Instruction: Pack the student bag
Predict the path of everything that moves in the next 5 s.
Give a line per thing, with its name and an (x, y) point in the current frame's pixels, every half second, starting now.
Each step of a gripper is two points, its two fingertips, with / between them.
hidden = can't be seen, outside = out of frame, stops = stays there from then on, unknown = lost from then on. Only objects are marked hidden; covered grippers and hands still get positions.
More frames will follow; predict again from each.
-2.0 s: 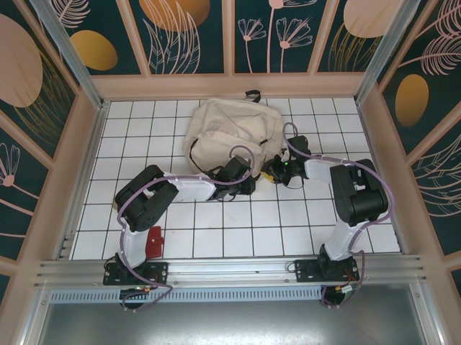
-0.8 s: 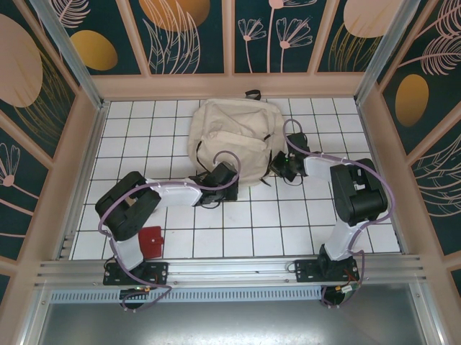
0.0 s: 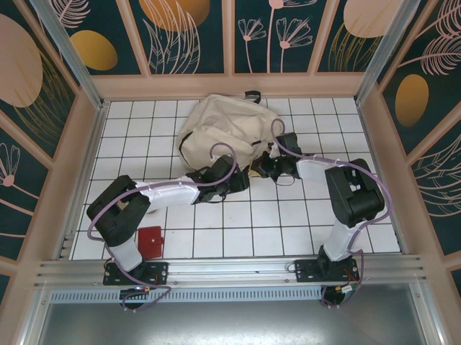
robot's left gripper: (233, 183)/(245, 180) (234, 184)/(242, 182) (228, 181)/(228, 181) (225, 180)/(225, 180) (215, 180)/(215, 180) (213, 181)/(217, 180) (229, 177)/(242, 175) (232, 180)/(241, 177) (232, 175)/(232, 175) (230, 177)/(230, 177) (217, 184)/(217, 184)
robot's right gripper: (250, 169)/(250, 169) (248, 169)/(248, 169) (250, 172)/(250, 172) (249, 171)/(249, 171) (258, 171)/(258, 171) (265, 165)/(265, 165) (254, 159)/(254, 159) (250, 160)/(250, 160) (252, 163)/(252, 163) (253, 165)/(253, 165) (256, 154)/(264, 159)

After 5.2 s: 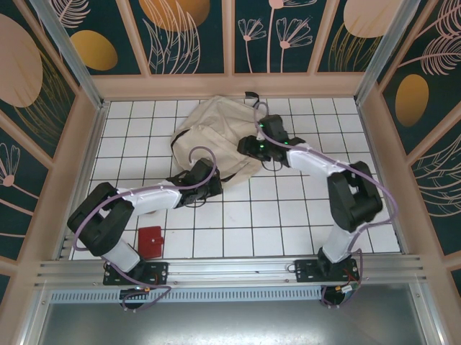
robot's left gripper: (217, 185)/(218, 185) (217, 190)/(217, 190) (217, 190)/(217, 190) (221, 184)/(221, 184) (224, 177)/(224, 177) (223, 177)/(224, 177) (220, 181)/(220, 181) (220, 182)/(220, 182) (219, 181)/(219, 181) (216, 180)/(216, 179) (204, 182)/(205, 182)
robot's right gripper: (240, 148)/(249, 151) (239, 158)/(246, 159) (244, 148)/(244, 148) (245, 148)/(251, 154) (235, 162)/(238, 169) (229, 165)/(232, 171) (230, 171)/(230, 171) (233, 174)/(233, 174) (233, 173)/(233, 173) (233, 172)/(233, 172) (235, 162)/(240, 170)

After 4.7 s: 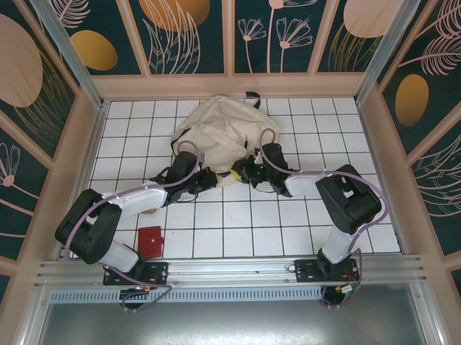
robot's left gripper: (216, 179)/(216, 179) (204, 183)/(206, 182) (206, 183)/(206, 183) (204, 182)/(204, 182) (202, 183)/(202, 183) (204, 179)/(204, 179) (205, 179)/(206, 179) (181, 174)/(198, 166) (167, 179)/(183, 167) stops
robot's right gripper: (231, 168)/(232, 171) (235, 169)/(242, 176) (229, 176)/(235, 183) (230, 177)/(230, 177) (233, 177)/(233, 177) (241, 175)/(241, 175) (244, 169)/(249, 173) (220, 171)/(228, 173) (202, 183)/(211, 181) (203, 184)/(210, 182) (202, 187)/(210, 184)

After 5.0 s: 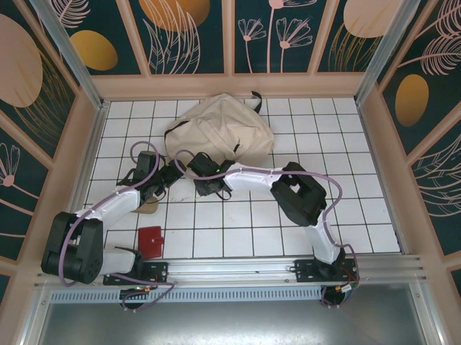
robot's left gripper: (166, 182)/(181, 169) (170, 182)/(184, 169) (186, 173)/(192, 164) (189, 168)/(189, 168) (189, 169)/(189, 169) (188, 170)/(188, 170) (186, 171)/(186, 171) (187, 172)/(187, 172) (179, 176)/(186, 169) (189, 181)/(196, 173) (194, 176)/(194, 176)
robot's right gripper: (202, 187)/(210, 184) (207, 185)/(207, 185) (201, 176)/(201, 176) (217, 174)/(217, 174) (228, 172)/(228, 172) (225, 175)/(225, 175) (206, 179)/(206, 179) (230, 172)/(230, 172) (222, 175)/(222, 174) (209, 180)/(209, 180) (216, 176)/(216, 176)

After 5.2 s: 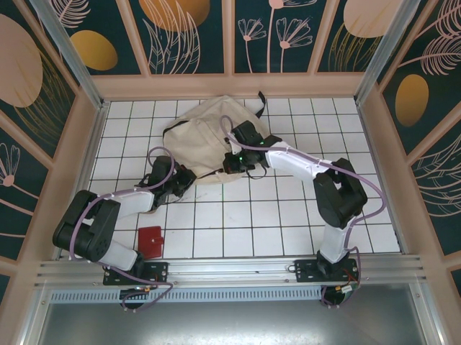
beige backpack: (217, 141) (216, 142) (226, 145) (226, 145) (229, 146) (236, 153) (237, 155) stops
robot's left gripper: (194, 176)/(194, 176) (193, 179)/(193, 179) (223, 179)/(232, 174) (192, 173)/(209, 164) (184, 159)/(204, 150) (194, 150)/(214, 143) (248, 143)/(261, 141) (255, 148)/(264, 147) (257, 154)/(264, 153) (254, 151)/(254, 151) (219, 141)/(219, 141)
robot's right gripper: (227, 169)/(227, 169) (236, 165)/(242, 165) (249, 160)/(258, 164) (240, 167)/(252, 174) (241, 176)/(253, 179) (264, 184)/(277, 187) (283, 156)/(292, 163) (279, 159)/(286, 165) (276, 160)/(282, 165) (280, 163)/(280, 163) (288, 169)/(288, 169)

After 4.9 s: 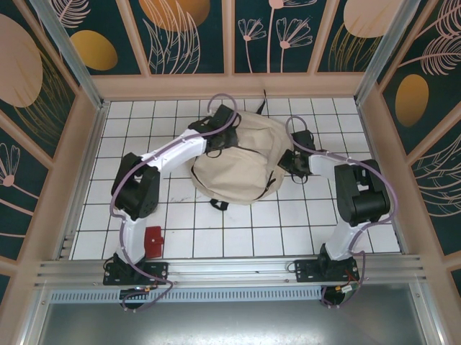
tan glasses case: (135, 203) (135, 203) (135, 203) (135, 203) (138, 200) (141, 199) (145, 191) (184, 172) (219, 171) (236, 173) (239, 175)
robot's left gripper: (226, 139)/(226, 139) (212, 140)/(214, 139) (161, 150)/(183, 139) (134, 206)/(152, 187) (135, 208)/(150, 193) (140, 206)/(154, 191) (144, 202)/(154, 192) (177, 173)/(191, 167) (210, 179)/(224, 179) (228, 183)/(240, 185) (230, 176)/(243, 179)
robot's right gripper: (286, 166)/(286, 166) (291, 170)/(291, 170) (258, 151)/(274, 154) (245, 155)/(262, 157) (243, 156)/(261, 158) (246, 148)/(265, 150) (253, 147)/(271, 149) (246, 142)/(261, 143) (251, 141)/(251, 141) (248, 134)/(248, 134) (246, 132)/(246, 132)

